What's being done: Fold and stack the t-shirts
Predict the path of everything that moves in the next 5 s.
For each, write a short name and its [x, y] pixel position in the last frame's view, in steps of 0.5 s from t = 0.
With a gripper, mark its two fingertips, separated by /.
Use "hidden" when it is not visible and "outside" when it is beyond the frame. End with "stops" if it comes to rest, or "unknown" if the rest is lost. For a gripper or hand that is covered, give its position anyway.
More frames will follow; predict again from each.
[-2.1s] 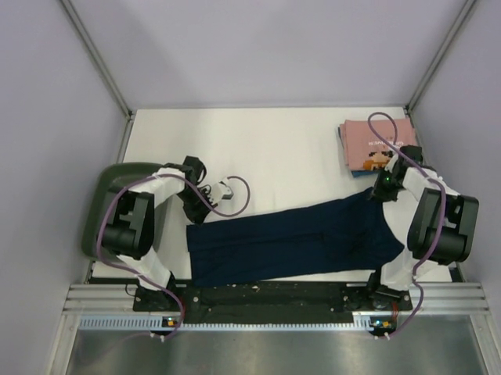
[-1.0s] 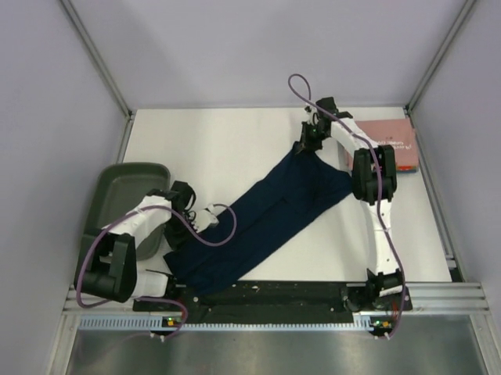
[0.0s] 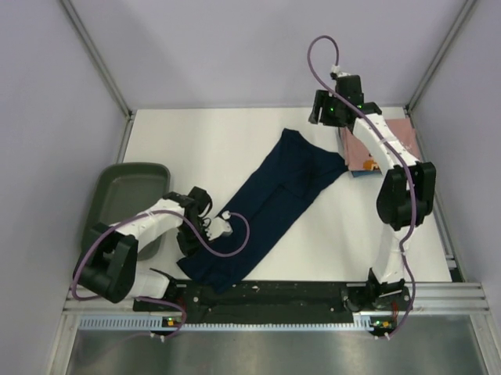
navy blue t-shirt: [260, 209] [260, 209] [262, 199] [266, 190] [266, 190] [266, 191] [268, 188] [269, 185] [269, 179] stops
robot's left gripper: [190, 257]/[190, 257] [189, 237]/[195, 252] [224, 234]/[225, 250] [222, 246]/[218, 265] [222, 251]/[219, 261] [221, 256]/[221, 256] [221, 263]/[221, 263] [234, 230]/[234, 230] [240, 191]/[240, 191] [241, 182]/[242, 185] [232, 141]/[238, 148]
robot's right gripper: [309, 120]/[325, 122] [321, 167]/[323, 167] [295, 129]/[305, 131] [295, 144]/[309, 128] [271, 270]/[267, 247] [264, 268]/[263, 267] [279, 275]/[279, 274] [292, 232]/[292, 231] [290, 196]/[291, 195] [291, 184]/[293, 182] [301, 159]/[310, 149]

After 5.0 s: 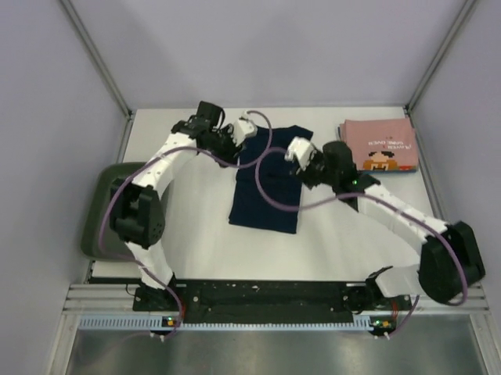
navy blue t-shirt: [269, 178] [269, 188] [268, 199] [268, 210] [268, 205] [268, 195] [267, 191] [266, 191] [267, 184] [307, 163] [352, 143]
robot's left gripper: [233, 156]/[237, 165] [238, 214]/[237, 231] [236, 221]/[236, 221] [220, 231]/[220, 231] [245, 174]/[245, 174] [244, 162]/[247, 166] [211, 162]/[226, 168] [238, 194]/[238, 194] [230, 187]/[243, 188] [197, 160]/[218, 164] [197, 163]/[217, 169]
robot's right gripper: [297, 175]/[305, 162] [291, 236]/[291, 222] [293, 231]/[293, 230] [289, 250]/[289, 249] [309, 191]/[310, 190] [307, 181]/[311, 178] [300, 173]/[321, 172] [287, 191]/[293, 194] [288, 180]/[288, 181] [321, 151]/[321, 150] [367, 119]/[368, 119]

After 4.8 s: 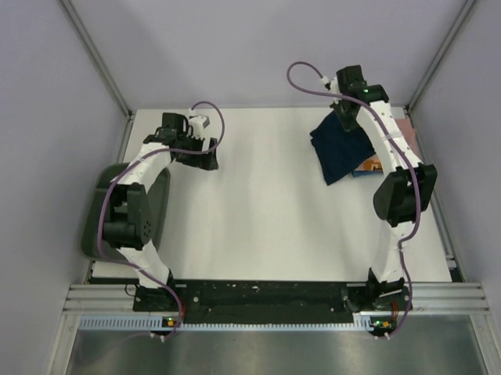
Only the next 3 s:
navy blue t-shirt: [343, 146] [364, 140] [372, 143] [380, 145] stops
robot's left gripper: [197, 162]/[217, 167] [196, 163]/[216, 169] [195, 161]/[215, 168] [193, 160]/[214, 168] [168, 164]/[194, 172] [167, 191]/[193, 194] [172, 187]/[198, 191]
robot's right gripper: [353, 127]/[354, 127] [377, 119]/[378, 118] [406, 121]/[407, 121] [414, 128]/[446, 125] [353, 167]/[382, 158] [338, 191]/[365, 186] [341, 193]/[369, 189]

